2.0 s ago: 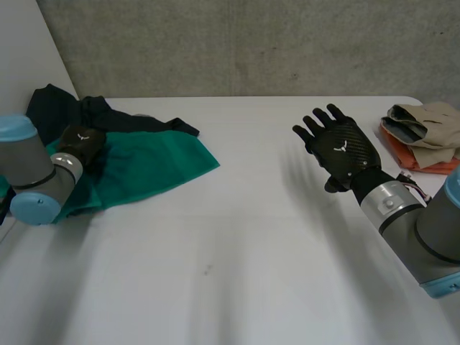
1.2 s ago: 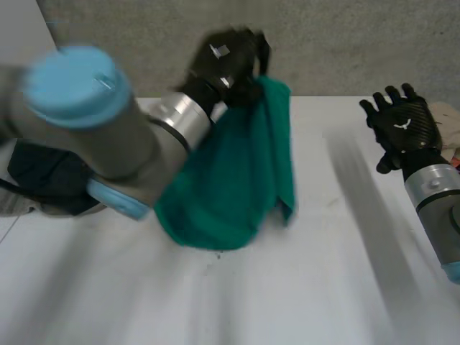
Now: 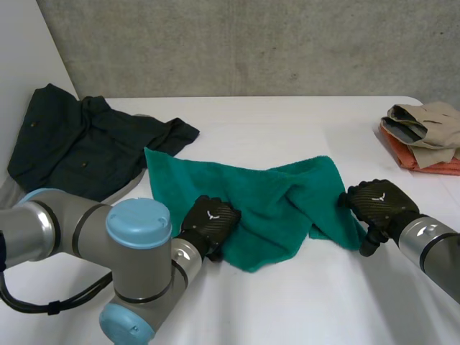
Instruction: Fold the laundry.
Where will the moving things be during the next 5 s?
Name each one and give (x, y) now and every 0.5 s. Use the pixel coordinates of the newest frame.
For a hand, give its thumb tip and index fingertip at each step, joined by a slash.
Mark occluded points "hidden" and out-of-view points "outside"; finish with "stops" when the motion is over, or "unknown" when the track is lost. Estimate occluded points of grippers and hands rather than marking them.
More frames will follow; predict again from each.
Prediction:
green towel: (254, 206) (255, 200) (287, 160) (270, 65) (261, 112) (252, 159) (251, 177) (257, 176) (260, 175) (260, 172) (260, 152)
left robot hand: (218, 259)/(235, 224) (211, 218)/(227, 188) (142, 135)/(151, 115) outside outside (156, 244)/(170, 203) (155, 231)/(168, 195) (153, 209)/(164, 180) (152, 195)/(161, 171) (149, 193)/(157, 168) (135, 171)/(143, 148)
right robot hand: (364, 252)/(341, 203) (367, 236)/(348, 208) (451, 108)/(434, 82) (438, 11)/(427, 3) (402, 96)/(387, 78) (365, 180)/(347, 153) (354, 217)/(338, 188) (359, 224)/(350, 197) (356, 229)/(350, 199) (354, 223)/(345, 186) (392, 177)/(379, 148)

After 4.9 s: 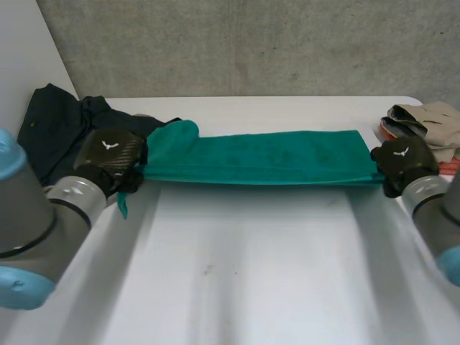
green towel: (259, 158) (263, 128) (259, 72) (255, 135) (266, 204) (264, 94) (256, 81) (260, 207) (263, 201) (267, 195) (268, 194)
left robot hand: (137, 187)/(144, 164) (127, 110)/(138, 85) (113, 56)/(123, 29) (121, 178)/(135, 153) (145, 216)/(161, 193) (130, 68)/(142, 42) (112, 107)/(123, 80) (123, 261)/(142, 229) (142, 209)/(157, 172) (160, 156)/(173, 116) (161, 178)/(179, 122)
right robot hand: (388, 193)/(375, 164) (406, 114)/(394, 87) (407, 58)/(396, 31) (400, 159)/(382, 132) (390, 202)/(372, 178) (409, 63)/(400, 36) (410, 99)/(398, 73) (430, 241)/(402, 212) (409, 208)/(387, 167) (389, 174)/(371, 122) (403, 201)/(388, 167)

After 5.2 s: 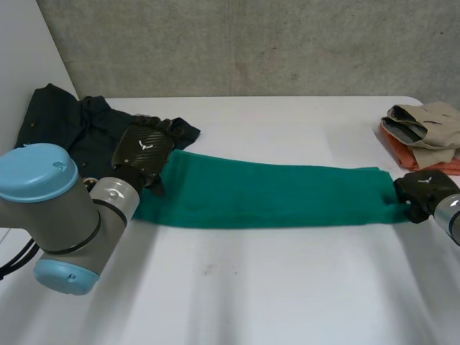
green towel: (268, 194) (308, 203) (258, 204) (249, 202) (233, 200) (230, 206) (229, 208) (227, 205) (268, 185) (339, 158) (410, 130)
left robot hand: (160, 193)/(181, 132) (135, 190)/(155, 122) (148, 199)/(169, 134) (166, 193)/(188, 127) (171, 201)/(190, 134) (190, 231)/(199, 168) (202, 213)/(221, 149) (223, 172)/(258, 102) (231, 174)/(270, 102) (228, 166)/(268, 93) (226, 158)/(265, 83)
right robot hand: (413, 218)/(397, 194) (394, 162)/(375, 137) (251, 231)/(236, 203) (287, 222)/(270, 185) (236, 208)/(219, 177) (256, 225)/(239, 179) (272, 227)/(247, 170) (244, 236)/(222, 187) outside outside outside

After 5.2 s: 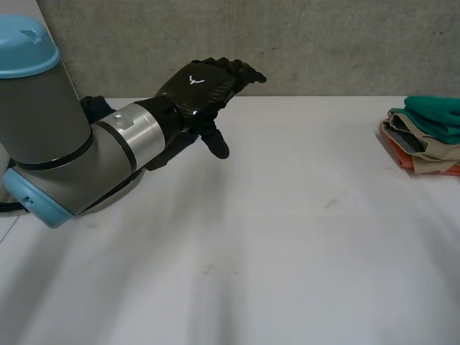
dark navy shorts: (90, 147) (90, 147) (90, 147) (94, 143) (180, 178) (270, 218) (271, 219) (280, 203) (293, 181) (287, 182) (287, 177)
left robot hand: (225, 155)/(264, 80) (247, 137)/(298, 38) (144, 129)/(175, 66) (79, 129)/(90, 105) (174, 134)/(192, 112) (259, 154)/(286, 99) (212, 177)/(235, 131) (177, 184)/(196, 153) (175, 182)/(195, 150) (175, 194)/(195, 165) (176, 208)/(196, 177)
right robot hand: outside outside (334, 209)/(304, 149) (335, 220)/(305, 160) (355, 212)/(334, 148) (377, 194)/(365, 127) (373, 226)/(359, 178) (372, 192)/(357, 161) (378, 111)/(366, 69) (365, 165)/(355, 110) (329, 233)/(317, 203)

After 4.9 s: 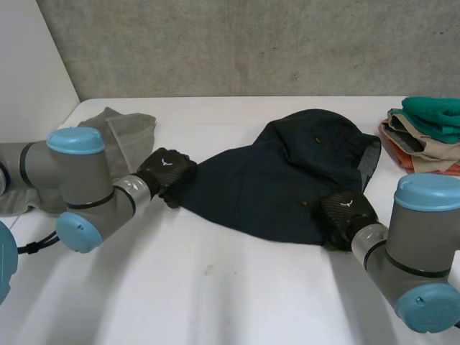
dark navy shorts: (287, 181) (284, 160) (262, 114) (226, 144) (235, 181) (245, 190) (248, 203) (246, 206) (257, 236) (264, 223) (267, 198)
left robot hand: (175, 206)/(194, 177) (180, 216)/(201, 180) (106, 91)/(121, 74) (84, 25)/(99, 5) (135, 74)/(147, 50) (163, 181)/(176, 148) (184, 298)/(201, 253) (161, 297)/(178, 257) (150, 327)/(172, 296) (175, 224)/(190, 198) (194, 150)/(209, 114)
right robot hand: (331, 244)/(318, 214) (325, 189)/(312, 160) (394, 83)/(380, 62) (390, 49)/(375, 25) (339, 94)/(328, 68) (341, 176)/(321, 137) (351, 269)/(318, 211) (349, 246)/(327, 213) (389, 286)/(354, 247) (380, 228)/(352, 197) (355, 195)/(340, 158)

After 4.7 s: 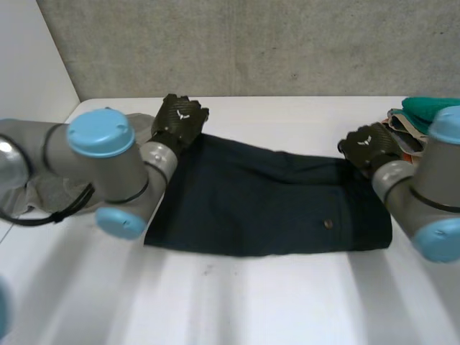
green towel: (438, 119) (438, 119) (438, 119) (438, 119) (438, 119) (438, 119) (438, 119) (438, 119) (438, 119) (437, 121) (432, 129)
dark navy shorts: (264, 201) (268, 196) (284, 197) (282, 204) (257, 209) (257, 212) (257, 212) (249, 203) (364, 93) (433, 44) (434, 85)
left robot hand: (193, 145)/(204, 121) (195, 153)/(213, 110) (194, 167)/(213, 109) (189, 173)/(206, 105) (207, 148)/(223, 71) (210, 237)/(222, 182) (241, 174)/(281, 100) (250, 180)/(299, 111) (250, 164)/(299, 87) (255, 152)/(306, 67) (267, 147)/(324, 52)
right robot hand: (358, 172)/(341, 149) (353, 209)/(340, 164) (369, 203)/(356, 162) (324, 187)/(303, 156) (282, 171)/(263, 101) (295, 227)/(275, 178) (298, 249)/(273, 184) (277, 229)/(262, 185) outside outside outside

